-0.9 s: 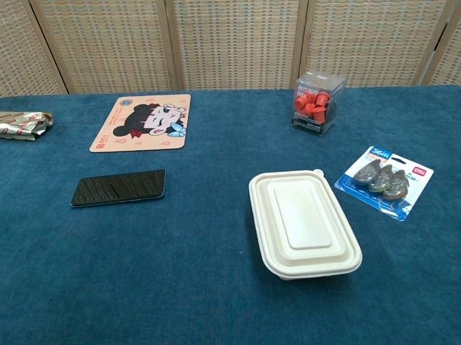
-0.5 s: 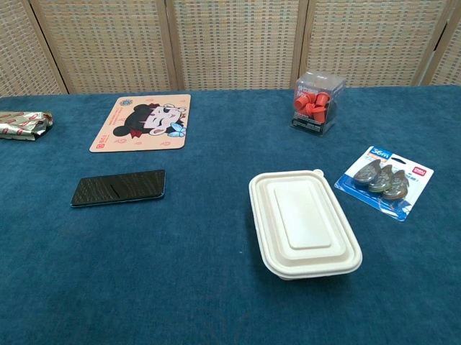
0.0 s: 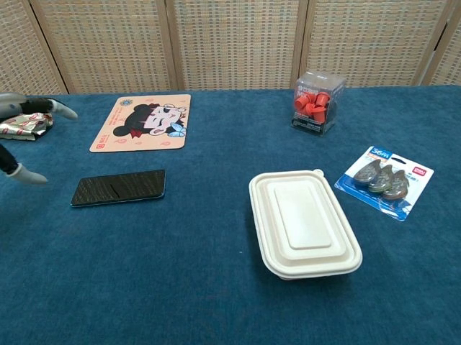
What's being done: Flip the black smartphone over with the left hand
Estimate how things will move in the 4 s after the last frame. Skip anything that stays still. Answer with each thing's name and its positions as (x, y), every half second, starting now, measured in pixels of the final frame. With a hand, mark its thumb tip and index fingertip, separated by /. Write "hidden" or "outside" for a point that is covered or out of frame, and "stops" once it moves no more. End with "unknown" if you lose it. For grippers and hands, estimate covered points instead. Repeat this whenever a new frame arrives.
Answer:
smartphone with black screen and blue back: (120, 188) (120, 188) (120, 188) (120, 188) (120, 189) (173, 174) (203, 151) (153, 170) (120, 210)
left robot hand: (46, 180)/(76, 117) (130, 199)/(149, 157) (147, 198)/(161, 157) (154, 203)/(164, 167) (155, 205)/(164, 170) (186, 169)/(196, 132) (193, 137)/(202, 98) (134, 153)/(148, 119) (43, 158)/(50, 87)

